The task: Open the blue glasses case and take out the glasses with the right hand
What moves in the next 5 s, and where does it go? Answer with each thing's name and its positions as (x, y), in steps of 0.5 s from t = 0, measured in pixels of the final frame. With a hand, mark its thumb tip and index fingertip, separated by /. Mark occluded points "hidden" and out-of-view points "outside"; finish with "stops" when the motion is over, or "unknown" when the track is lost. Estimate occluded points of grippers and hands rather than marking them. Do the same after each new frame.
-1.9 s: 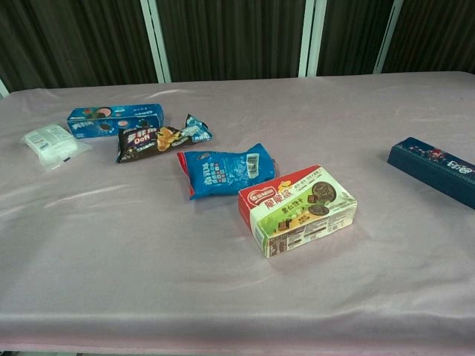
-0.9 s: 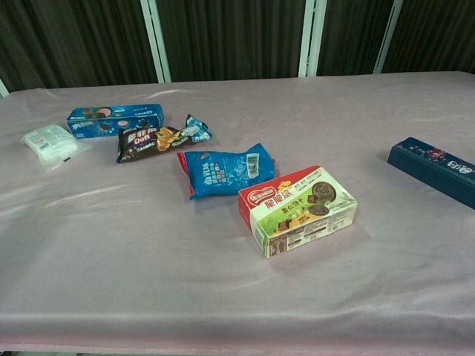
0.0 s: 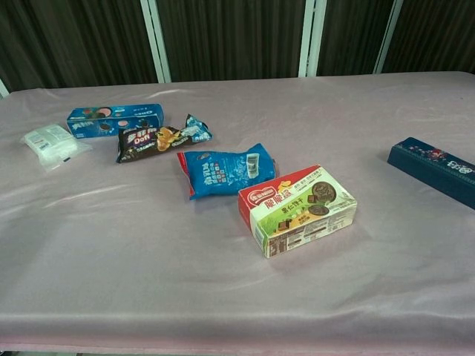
blue glasses case: (438, 172) (419, 176) (400, 173) (399, 173) (399, 173) (399, 173) (389, 168) (383, 165) stops
right robot hand: outside (473, 202)/(443, 175) (429, 185)/(417, 170) (426, 166)/(397, 135) (439, 167)/(399, 133) (428, 175)/(388, 141) (403, 176)/(368, 141) (407, 170)/(378, 139) (419, 163)/(394, 139) (410, 159)/(389, 141) (406, 154)/(389, 144)

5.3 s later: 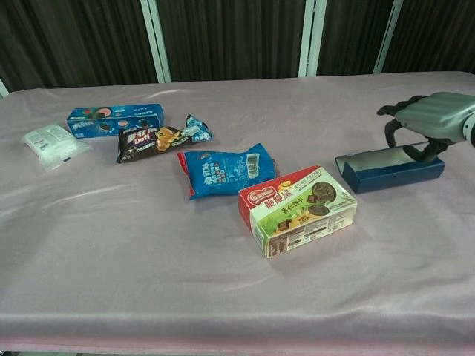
blue glasses case: (390, 168) (393, 168) (392, 170) (392, 171) (386, 172) (372, 189) (394, 215) (424, 218) (434, 211) (436, 205) (436, 205)
wire-rimmed glasses: hidden hidden hidden hidden hidden (394, 203) (412, 210) (429, 203) (428, 192) (423, 188) (423, 188)
red and green biscuit box: (297, 211) (297, 211) (297, 211) (297, 211) (297, 211) (289, 232) (282, 254) (281, 260) stops
right robot hand: (405, 148)/(392, 146) (403, 136)/(396, 137) (411, 147)/(382, 105) (411, 186)/(372, 154) (393, 205)/(356, 174) (432, 247)/(382, 207) (468, 262)/(441, 232) (474, 231)/(470, 208) (466, 192)/(452, 170) (450, 164)/(420, 144) (427, 178)/(408, 164)

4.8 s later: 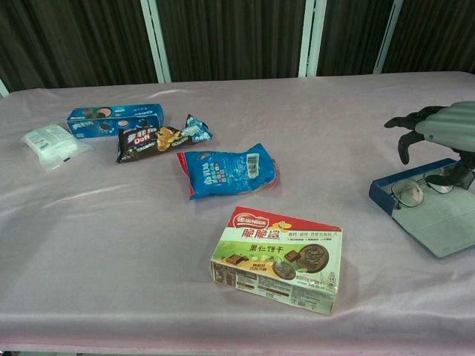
blue glasses case: (436, 205) (436, 205) (437, 208) (427, 197) (412, 183) (401, 176) (411, 159) (419, 153) stops
wire-rimmed glasses: (423, 188) (423, 188) (425, 190) (416, 177) (403, 168) (401, 194) (409, 226) (409, 226) (409, 226) (409, 227) (412, 229)
right robot hand: (427, 179)/(405, 162) (427, 177)/(412, 168) (426, 178)/(414, 170) (418, 164)/(407, 156) (404, 150)/(394, 140) (394, 143)/(386, 132) (409, 131)/(398, 114) (422, 143)/(396, 104) (413, 177)/(385, 146) (434, 216)/(410, 200) (421, 223)/(412, 218)

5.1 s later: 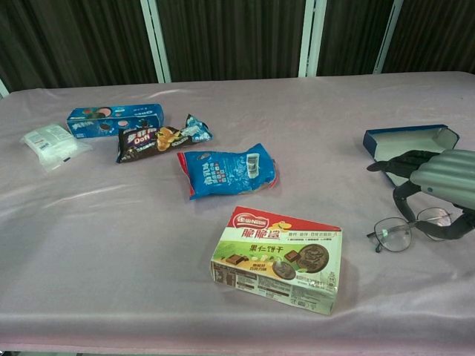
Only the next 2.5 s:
wire-rimmed glasses: (413, 230) (415, 234) (370, 192) (299, 190) (287, 194) (287, 194)
right robot hand: (418, 224)/(413, 222) (416, 226)/(413, 225) (373, 185)/(370, 183) (302, 184)/(295, 175) (294, 189)/(266, 154) outside

